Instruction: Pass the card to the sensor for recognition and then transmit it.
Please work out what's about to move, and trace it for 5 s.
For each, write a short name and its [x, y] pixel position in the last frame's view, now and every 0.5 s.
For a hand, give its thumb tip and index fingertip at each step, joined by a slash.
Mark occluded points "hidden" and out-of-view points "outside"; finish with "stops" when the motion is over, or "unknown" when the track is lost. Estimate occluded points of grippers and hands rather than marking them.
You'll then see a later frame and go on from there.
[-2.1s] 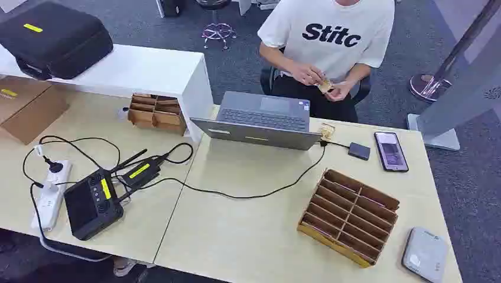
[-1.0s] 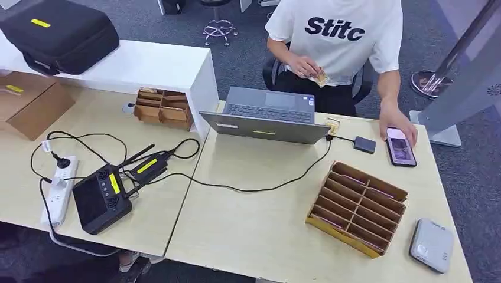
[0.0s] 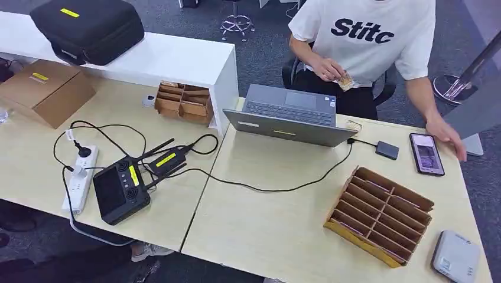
yellow printed card: [344, 81] [338, 82] [327, 83] [322, 85] [320, 85] [319, 84] [315, 82] [316, 81] [321, 76] [346, 53] [377, 29]
yellow printed card: [353, 128] [347, 127] [338, 127] [335, 128] [334, 128] stops
yellow printed card: [406, 204] [399, 200] [388, 197] [384, 198] [383, 197] [381, 195] stops
smartphone: [427, 154] [419, 151] [408, 149] [406, 149] [405, 149] [403, 149] [395, 142] [385, 141] [385, 144] [398, 142] [398, 135]
small dark card reader: [387, 150] [381, 148] [371, 146] [368, 146] [367, 147] [366, 147] [364, 146] [364, 148] [362, 151] stops
gray laptop: [290, 118] [284, 117] [275, 117] [272, 117] [271, 118] stops
cardboard slotted organizer: [380, 217] [373, 214] [363, 211] [360, 211] [359, 211] [357, 210] stops
human hand on the left: [340, 72]/[344, 77] [333, 73]/[338, 78] [322, 74]/[327, 79] [318, 74]/[322, 80] [315, 75]/[320, 81] [314, 74]/[319, 79] [310, 72]/[314, 76] [310, 71]/[315, 75] [315, 66]/[320, 69] [334, 47]/[341, 45] [359, 28]/[368, 21]
human hand on the right: [431, 134]/[457, 154] [424, 132]/[449, 152] [413, 130]/[439, 150] [410, 130]/[436, 150] [408, 131]/[434, 151] [397, 137]/[422, 151] [383, 128]/[406, 135] [368, 121]/[395, 130] [363, 123]/[391, 131] [382, 126]/[402, 126] [384, 120]/[403, 121]
five-fingered robot hand: outside outside outside outside outside outside outside outside outside [401, 68]/[439, 4] [389, 46]/[412, 3]

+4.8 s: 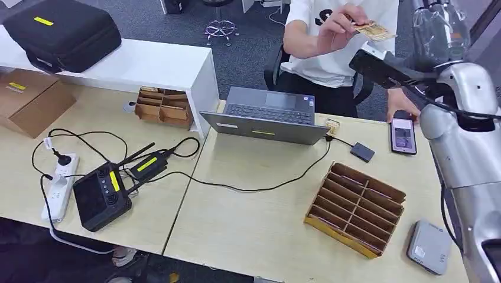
yellow printed card: [374, 31] [382, 26] [380, 22] [374, 21] [366, 25] [403, 59] [474, 113] [491, 131] [495, 152] [496, 161] [495, 173]
smartphone: [403, 134] [390, 136] [383, 137] [399, 146] [409, 152] stops
human hand on the left: [356, 28]/[366, 22] [363, 28]/[372, 21] [360, 28]/[368, 19] [345, 35]/[353, 23] [316, 61]/[323, 56] [297, 79]/[304, 82] [294, 87]/[297, 92] [290, 86]/[293, 92] [293, 87]/[296, 92] [299, 87]/[302, 93] [299, 87]/[302, 93]
human hand on the right: [389, 122]/[412, 120] [377, 117]/[390, 123] [368, 113]/[377, 124] [377, 120]/[391, 131] [369, 121]/[377, 133] [359, 119]/[363, 128] [359, 118]/[365, 124] [359, 118]/[365, 124] [359, 118]/[365, 124] [359, 118]/[365, 124] [351, 113]/[356, 120]
five-fingered robot hand: [389, 52]/[416, 0] [390, 36]/[404, 7] [386, 27]/[392, 10] [380, 27]/[387, 9] [372, 30]/[378, 13] [409, 66]/[417, 50] [479, 122]/[491, 109] outside outside outside outside

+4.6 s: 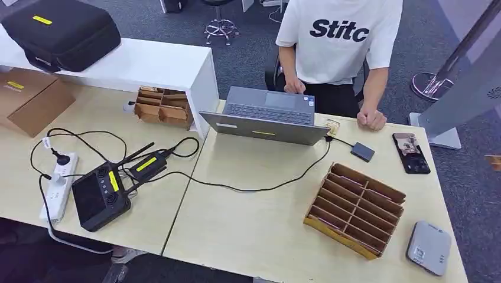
yellow printed card: [496, 163] [494, 176] [492, 189] [490, 202] [491, 209] [483, 231] [480, 253] [488, 235] [489, 215] [477, 212] [476, 160]
human hand on the right: [359, 118]/[365, 124] [349, 112]/[354, 119] [339, 106]/[342, 113] [330, 99]/[331, 108] stops
five-fingered robot hand: outside outside outside [499, 206]/[496, 190] [500, 213]/[497, 196] [493, 236]/[487, 217] [491, 259]/[483, 239] outside [499, 219]/[499, 203] [485, 216]/[492, 201] [481, 172]/[492, 153]

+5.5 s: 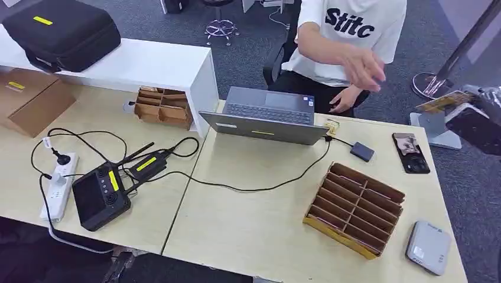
yellow printed card: [444, 102] [382, 90] [321, 79] [269, 72] [257, 84] [245, 95] [230, 111] [222, 120] stops
yellow printed card: [331, 127] [331, 126] [330, 126] [330, 126] [335, 128] [340, 130] [350, 131] [356, 133] stops
small dark card reader: [362, 152] [361, 151] [361, 151] [362, 151] [374, 154] [386, 158] [386, 158] [384, 157] [380, 156] stops
gray laptop: [267, 118] [266, 118] [265, 117] [267, 118] [277, 121] [287, 124] [287, 124] [285, 123] [280, 121] stops
human hand on the left: [368, 84]/[384, 77] [335, 79]/[342, 80] [301, 73]/[299, 82] [272, 71]/[263, 85] [260, 82]/[252, 94] [247, 92]/[241, 102] [241, 103]/[232, 110] [256, 116]/[246, 122] [302, 134]/[296, 142] [335, 150]/[330, 159] [344, 163]/[333, 167]
human hand on the right: [330, 102]/[331, 111] [327, 100]/[325, 109] [324, 97]/[319, 106] [324, 96]/[317, 105] [338, 100]/[335, 107] [351, 105]/[353, 110] [351, 116]/[356, 121] [352, 122]/[358, 128] stops
five-fingered robot hand: [453, 107]/[465, 91] [418, 99]/[432, 67] [382, 91]/[398, 43] [359, 90]/[381, 29] [386, 116]/[428, 54] [413, 142]/[475, 79] [417, 163]/[459, 103] [414, 182]/[440, 123] [403, 198]/[417, 138] [389, 209]/[395, 151] [365, 208]/[367, 154]

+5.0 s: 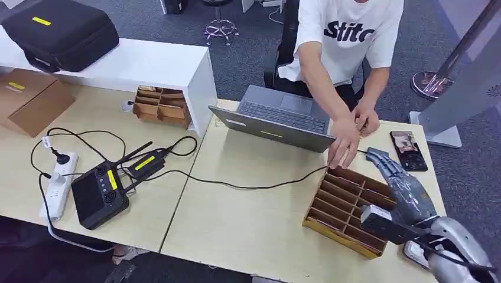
yellow printed card: [378, 195] [378, 195] [378, 195] [378, 195] [379, 197] [380, 197] [384, 171] [389, 145] [375, 110] [356, 66] hidden
cardboard slotted organizer: [354, 211] [354, 211] [354, 211] [354, 211] [353, 213] [351, 213] [355, 206] [359, 202] stops
human hand on the left: [344, 163]/[333, 167] [344, 94]/[352, 102] [305, 77]/[305, 83] [302, 86]/[303, 94] [303, 87]/[304, 94] [303, 88]/[304, 96] [306, 88]/[307, 96] [334, 85]/[340, 86] [365, 94]/[353, 119] [354, 64]/[352, 72] [348, 73]/[343, 80]
five-fingered robot hand: [365, 208]/[367, 154] [356, 206]/[360, 157] [365, 202]/[369, 153] [374, 199]/[386, 152] [372, 193]/[379, 176] [373, 193]/[378, 183] [386, 172]/[386, 162] [397, 150]/[392, 139] [386, 115]/[383, 102] [364, 69]/[362, 55] [350, 81]/[355, 48]

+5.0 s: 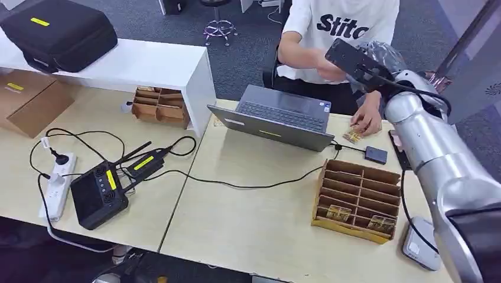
yellow printed card: [222, 120] [222, 120] [225, 108] [313, 115] [356, 130] [352, 131] stops
yellow printed card: hidden [226, 107] [226, 105] [314, 114] [358, 127] [352, 130] [381, 163] [386, 181] [382, 188] [383, 186] [384, 182]
human hand on the left: [348, 73]/[343, 80] [251, 94]/[242, 103] [235, 102]/[226, 105] [319, 111]/[313, 117] [361, 124]/[359, 136] [358, 117]/[355, 127] [389, 158]/[397, 165] [392, 174]/[402, 182] [394, 188]/[393, 203] [389, 163]/[390, 173] [386, 163]/[384, 173]
human hand on the right: [352, 124]/[356, 131] [352, 124]/[356, 131] [352, 124]/[357, 131] [360, 112]/[364, 129] [359, 111]/[365, 133] [361, 119]/[360, 135] [360, 121]/[362, 134] [360, 119]/[364, 133] [360, 116]/[365, 131] [355, 118]/[363, 130] [355, 117]/[363, 130]
five-fingered robot hand: [350, 81]/[355, 48] [341, 88]/[355, 37] [350, 58]/[395, 9] outside outside outside outside outside outside outside outside

